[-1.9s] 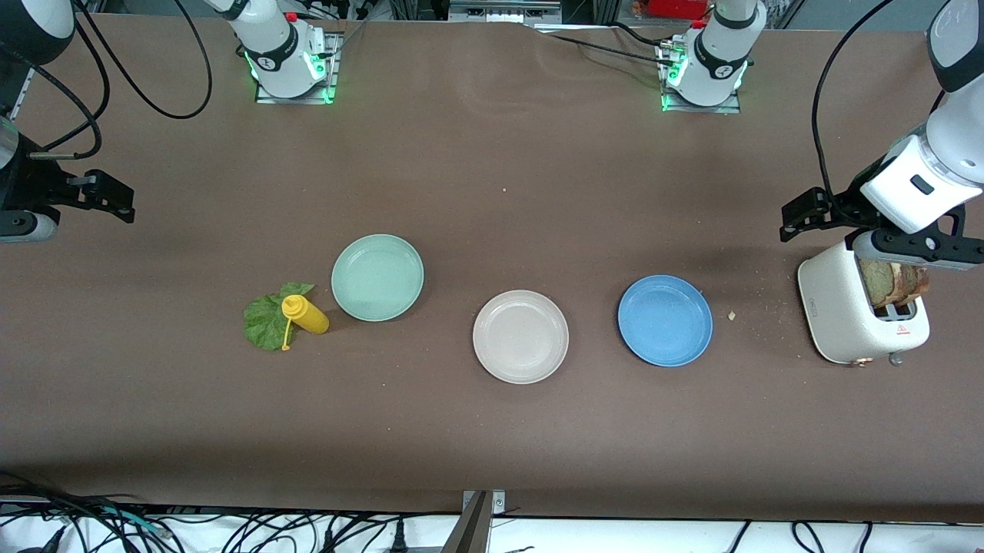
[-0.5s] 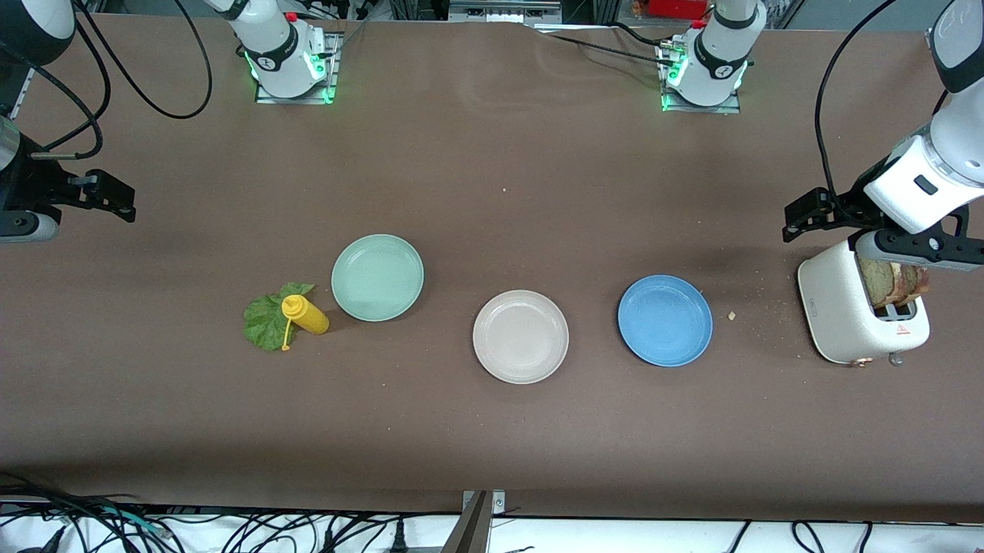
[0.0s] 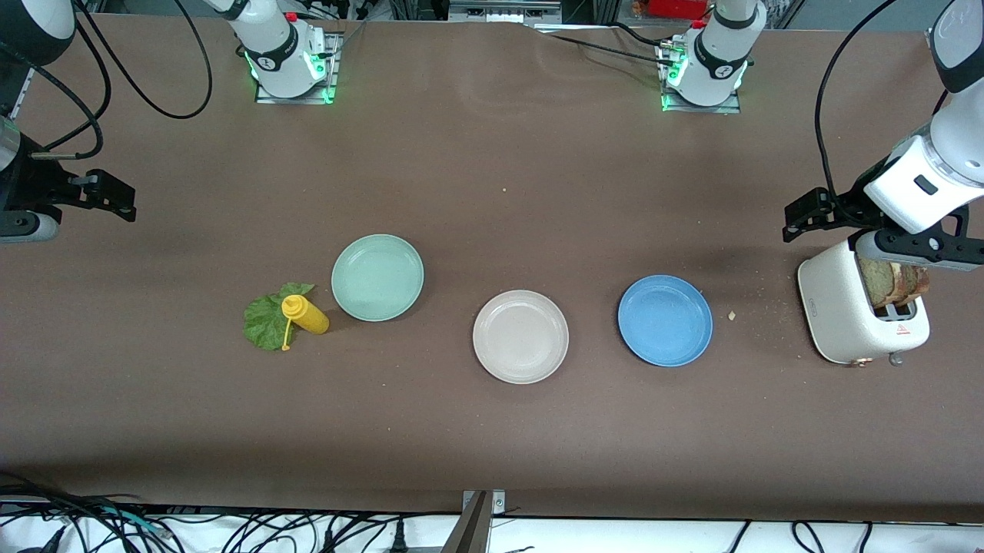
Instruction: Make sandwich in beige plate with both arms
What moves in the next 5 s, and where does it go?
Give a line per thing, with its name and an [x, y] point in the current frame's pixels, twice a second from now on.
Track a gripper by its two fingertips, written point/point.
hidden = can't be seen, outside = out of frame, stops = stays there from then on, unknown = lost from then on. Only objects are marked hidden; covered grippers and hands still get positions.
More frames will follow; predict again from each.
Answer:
robot's left gripper: [786, 236]/[847, 244] [786, 236]/[847, 244] [786, 236]/[847, 244] [786, 236]/[847, 244] [786, 236]/[847, 244] [788, 234]/[848, 242] [786, 226]/[845, 234] [795, 227]/[855, 234] [813, 229]/[873, 235] [820, 230]/[881, 235] [821, 230]/[881, 235]

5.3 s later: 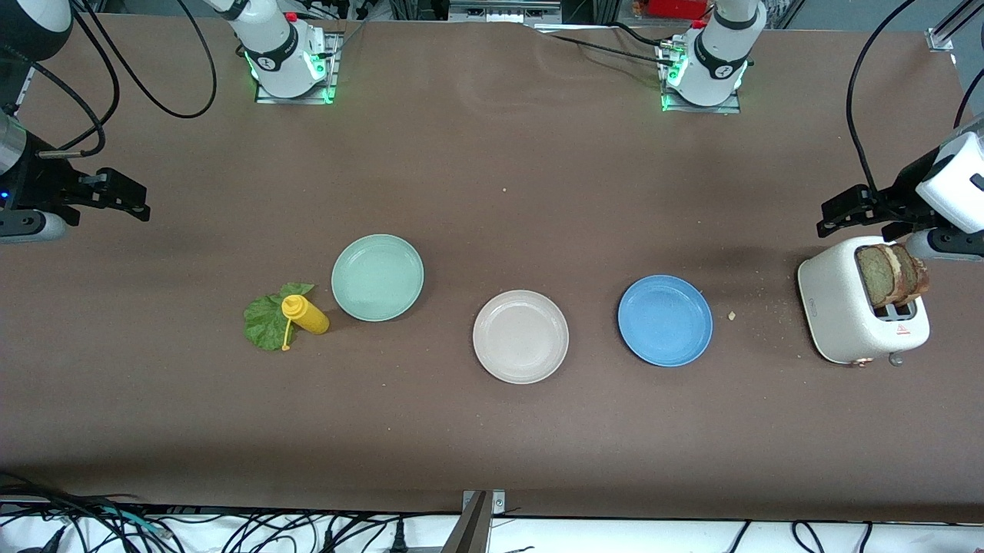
robot's left gripper: [821, 231]/[881, 235] [821, 231]/[880, 235] [828, 232]/[888, 235] [831, 235]/[890, 238] [832, 236]/[890, 238] [853, 243]/[911, 242] [876, 264]/[927, 262] [869, 274]/[915, 273] [867, 269]/[907, 268] [866, 269]/[904, 267] [873, 268]/[891, 267]

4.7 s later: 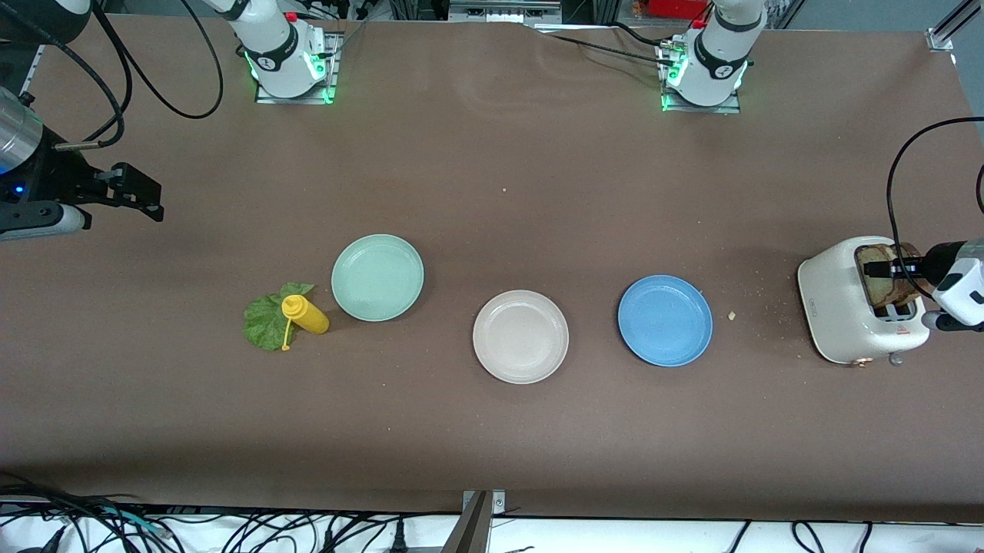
light bread slice: [876, 278] [880, 278] [883, 279] [814, 272] [694, 289] [596, 309] [545, 321] [534, 323] [539, 324] [544, 321] [546, 318]
robot's left gripper: [867, 268]/[903, 266] [886, 266]/[893, 266] [906, 265]/[913, 265] [855, 251]/[860, 251] [695, 268]/[699, 267] [599, 292]/[602, 291] [549, 303]/[552, 302] [539, 307]/[542, 305] [540, 310]/[548, 306] [544, 306]/[572, 292] [541, 299]/[571, 284]
robot's right gripper: [92, 223]/[158, 216] [92, 222]/[159, 216] [89, 219]/[156, 213] [91, 220]/[157, 214] [95, 225]/[161, 218] [95, 227]/[161, 221] [97, 232]/[163, 225] [103, 249]/[168, 242] [110, 252]/[175, 244] [117, 257]/[182, 248] [120, 260]/[185, 251]

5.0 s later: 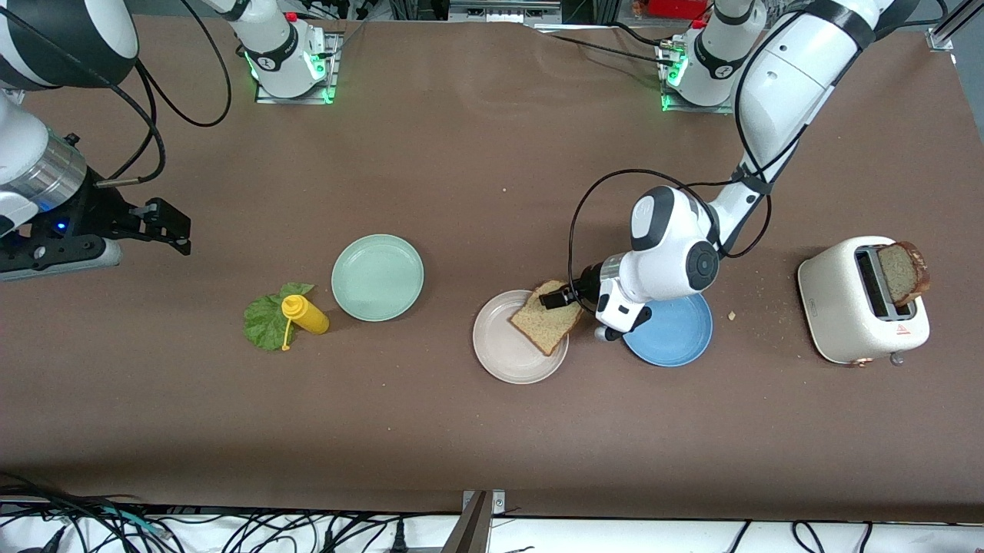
robot's left gripper: [541, 299]/[571, 284] [544, 287]/[577, 276] [566, 274]/[603, 263] [666, 277]/[708, 261] [748, 291]/[798, 281] [798, 292]/[850, 289] stops
robot's right gripper: [119, 259]/[185, 250] [138, 277]/[203, 266] [146, 280]/[210, 269] [147, 281]/[210, 269] [219, 293]/[273, 279] [254, 313]/[298, 294] [235, 334]/[263, 293] [257, 344]/[267, 301] [279, 350]/[286, 307] [289, 341]/[293, 300] [294, 325]/[296, 285]

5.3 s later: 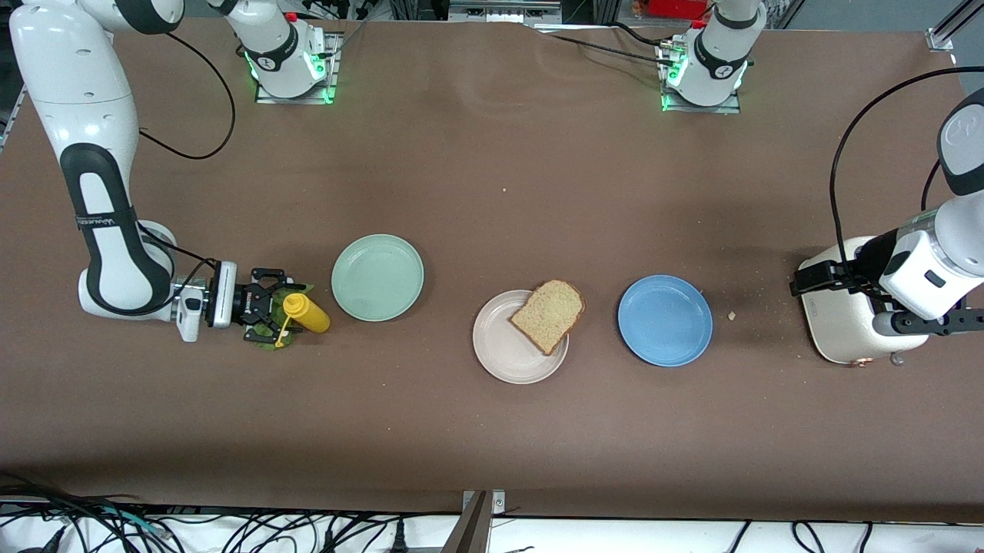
yellow mustard bottle: [304, 313] [304, 318] [306, 325] [345, 314] [384, 299] [414, 276] [446, 273] [459, 282] [457, 287] [426, 295] [391, 284]
robot's left gripper: [793, 289]/[846, 287] [793, 289]/[846, 287] [793, 289]/[846, 287] [793, 289]/[846, 287] [794, 288]/[846, 287] [796, 288]/[848, 287] [796, 288]/[849, 288] [796, 288]/[849, 287] [796, 288]/[849, 287] [831, 286]/[883, 285] [885, 281]/[944, 280]
robot's right gripper: [301, 328]/[304, 289] [308, 327]/[311, 301] [309, 331]/[311, 319] [311, 312]/[312, 308] [367, 290]/[369, 287] [401, 271]/[403, 268] [435, 270]/[436, 267] [444, 282]/[445, 279] [443, 286]/[444, 283] [417, 295]/[419, 292] [376, 282]/[379, 279]

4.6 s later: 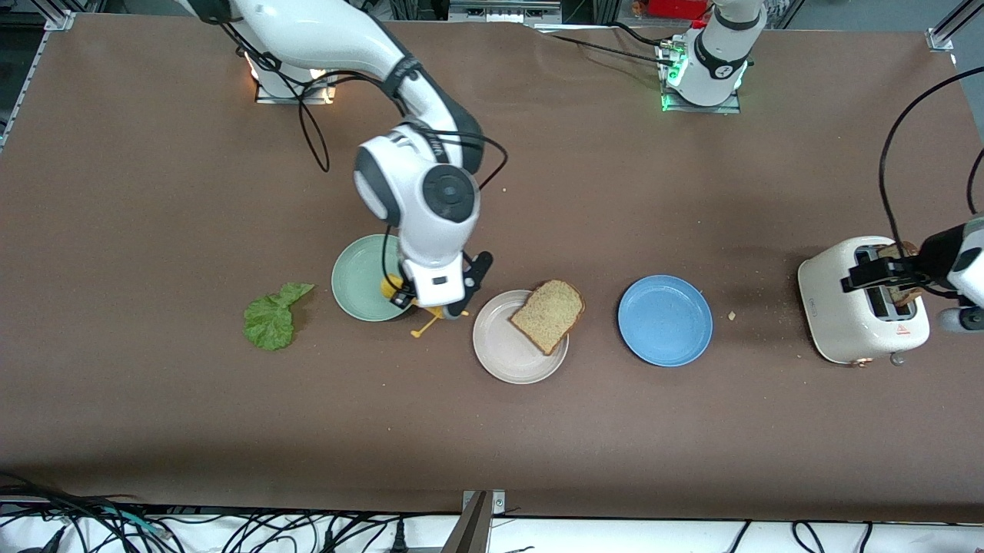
dark-crusted bread slice: [899, 275] [899, 275] [899, 275] [899, 275] [899, 275] [899, 275] [899, 275] [904, 276] [923, 261] [914, 251] [839, 259]
yellow mustard bottle: [418, 296] [385, 281] [351, 265] [322, 254] [320, 265] [317, 277] [316, 288] stops
robot's left gripper: [845, 285]/[897, 284] [884, 280]/[943, 279] [895, 273]/[953, 274] [908, 273]/[958, 274] [893, 273]/[939, 272] [889, 275]/[934, 273] [899, 274]/[909, 273] [906, 275]/[910, 274] [939, 260]/[944, 260] [925, 242]/[930, 242] [835, 247]/[839, 247]
robot's right gripper: [408, 295]/[410, 291] [370, 276]/[373, 272] [333, 247]/[334, 243] [317, 263]/[317, 259] [301, 280]/[300, 276] [312, 287]/[312, 284] [319, 292]/[318, 288] [320, 295]/[320, 291] [317, 314]/[313, 283] [279, 335]/[275, 296] [271, 345]/[271, 307]

